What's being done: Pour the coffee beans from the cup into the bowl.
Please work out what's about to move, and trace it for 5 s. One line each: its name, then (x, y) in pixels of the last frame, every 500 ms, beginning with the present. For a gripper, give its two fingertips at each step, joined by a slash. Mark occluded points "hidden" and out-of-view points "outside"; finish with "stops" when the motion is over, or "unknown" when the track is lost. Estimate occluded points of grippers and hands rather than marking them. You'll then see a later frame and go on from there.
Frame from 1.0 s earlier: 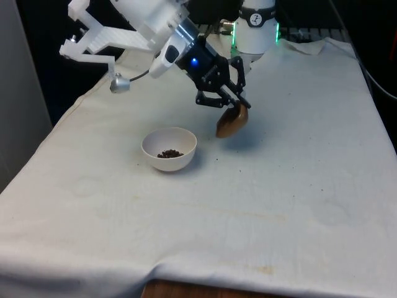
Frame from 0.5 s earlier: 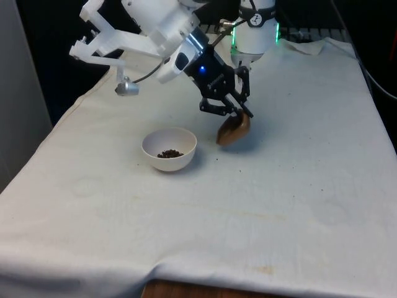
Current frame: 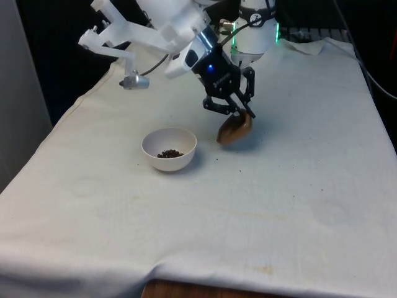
brown wooden cup: (234, 128) (237, 126) (239, 126) (236, 129) (234, 130) (231, 132) (228, 134) (226, 136) (227, 136) (229, 136) (231, 138)
black robot gripper: (244, 119)/(254, 117) (246, 119)/(258, 117) (247, 120)/(260, 118) (247, 124)/(259, 122) (245, 126)/(256, 125) (243, 129)/(253, 127) (241, 132)/(250, 130) (239, 133)/(247, 133) (241, 135)/(249, 134) (242, 136)/(250, 135) (245, 138)/(252, 137)

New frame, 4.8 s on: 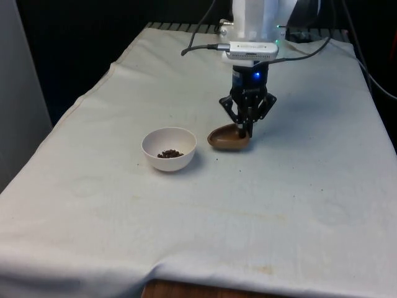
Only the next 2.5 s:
black robot gripper: (243, 137)/(251, 137) (247, 138)/(255, 138) (239, 138)/(262, 135) (237, 131)/(265, 128) (234, 125)/(268, 121) (233, 119)/(270, 115)

